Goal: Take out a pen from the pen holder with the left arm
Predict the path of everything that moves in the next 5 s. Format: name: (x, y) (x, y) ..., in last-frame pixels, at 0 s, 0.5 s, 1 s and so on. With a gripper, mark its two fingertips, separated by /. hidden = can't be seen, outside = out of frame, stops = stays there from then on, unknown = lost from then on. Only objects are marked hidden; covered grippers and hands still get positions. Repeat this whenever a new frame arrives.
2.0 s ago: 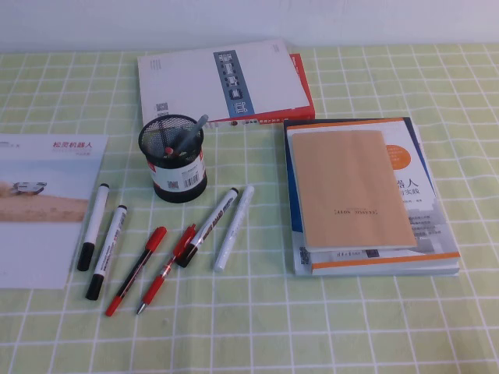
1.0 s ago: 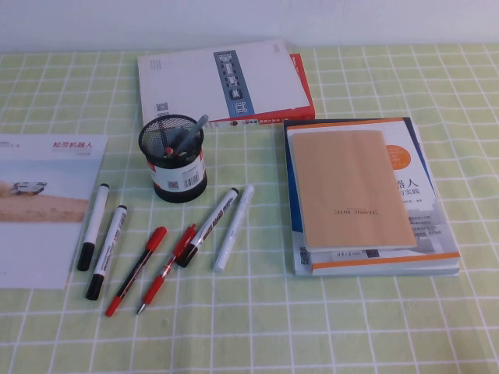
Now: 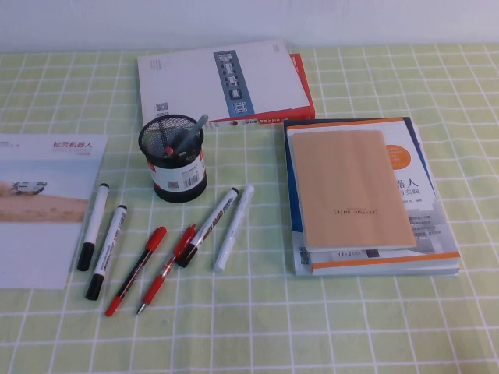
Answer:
red pencil: (175, 168) (175, 168) (175, 168) (175, 168) (175, 168) (175, 168) (175, 168) (174, 167) (173, 167) (173, 163) (175, 146)
robot's left gripper: outside outside (95, 168)/(95, 168) (132, 174)/(132, 174) (138, 176)/(173, 185) (153, 153)/(189, 162) (159, 131)/(193, 138) (165, 135)/(185, 139) (167, 136)/(179, 138) (175, 136)/(177, 137) (175, 133)/(176, 134)

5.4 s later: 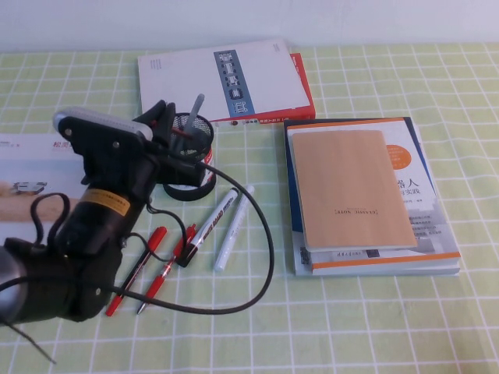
red pencil: (177, 132) (163, 166) (148, 200) (147, 280) (163, 270) (220, 235) (227, 248) (237, 254) stops
gray pen: (187, 129) (190, 140) (193, 151) (193, 151) (193, 151) (193, 151) hidden hidden hidden hidden (193, 151)
robot's left gripper: (167, 109)/(168, 109) (145, 83)/(146, 83) (135, 153)/(136, 153) (144, 224)/(145, 225) (183, 214)/(184, 214) (247, 170)/(248, 170) (257, 197)/(258, 197) (260, 194)/(267, 197) (257, 182)/(274, 189) (251, 164)/(252, 164) (171, 199)/(171, 199)

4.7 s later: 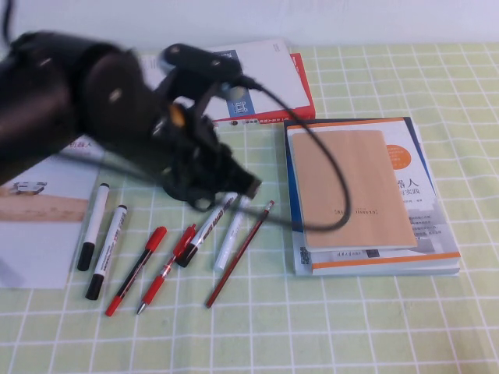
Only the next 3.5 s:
robot's left gripper: (223, 182)/(223, 182) (146, 221)/(146, 221) (128, 244)/(129, 244) (50, 229)/(50, 230) outside outside outside outside

